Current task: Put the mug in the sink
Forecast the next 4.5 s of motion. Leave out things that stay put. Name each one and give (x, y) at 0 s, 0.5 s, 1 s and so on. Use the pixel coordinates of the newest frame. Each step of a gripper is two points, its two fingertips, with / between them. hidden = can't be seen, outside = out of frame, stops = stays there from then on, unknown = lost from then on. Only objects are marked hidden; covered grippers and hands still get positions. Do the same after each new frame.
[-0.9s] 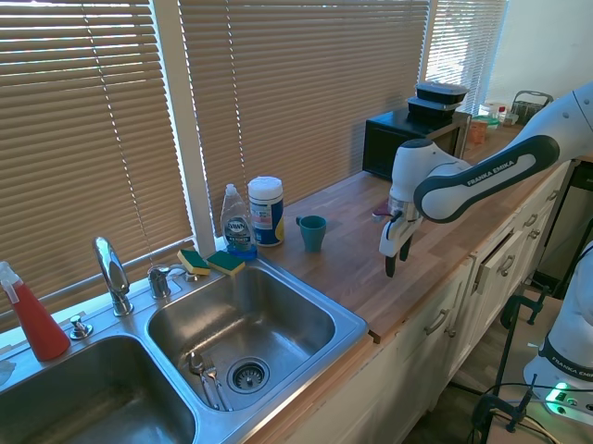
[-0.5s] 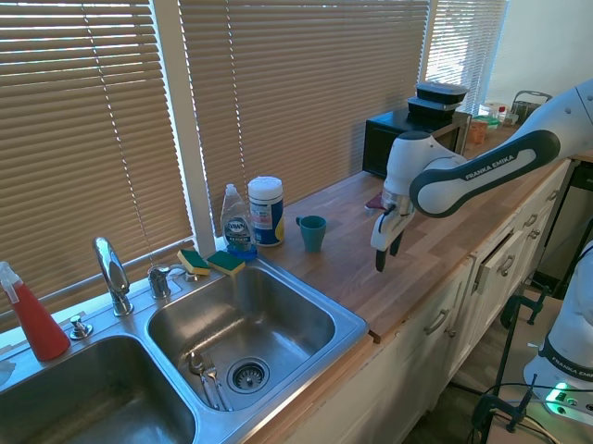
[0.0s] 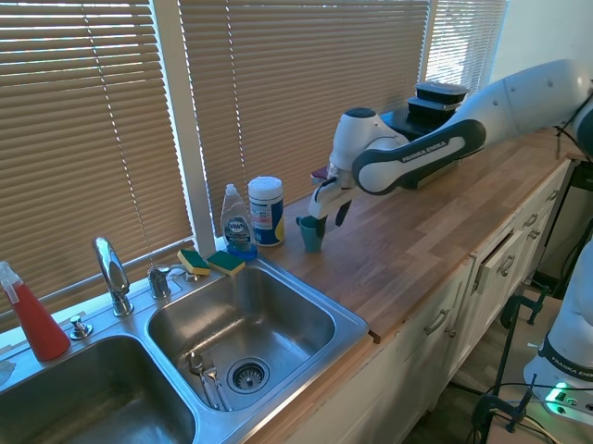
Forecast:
teal mug: (312, 232) (312, 232) (312, 232) (312, 232) (312, 232) (310, 234) (293, 241) (269, 289) (263, 310) (257, 330)
gripper: (334, 223)/(316, 234) (313, 220)/(294, 230) (312, 234)/(293, 244) (311, 238)/(296, 246) (307, 240)/(300, 244) (302, 237)/(301, 238) (282, 246)/(282, 246) (256, 299)/(256, 299) (249, 326)/(249, 326) (247, 336)/(247, 336)

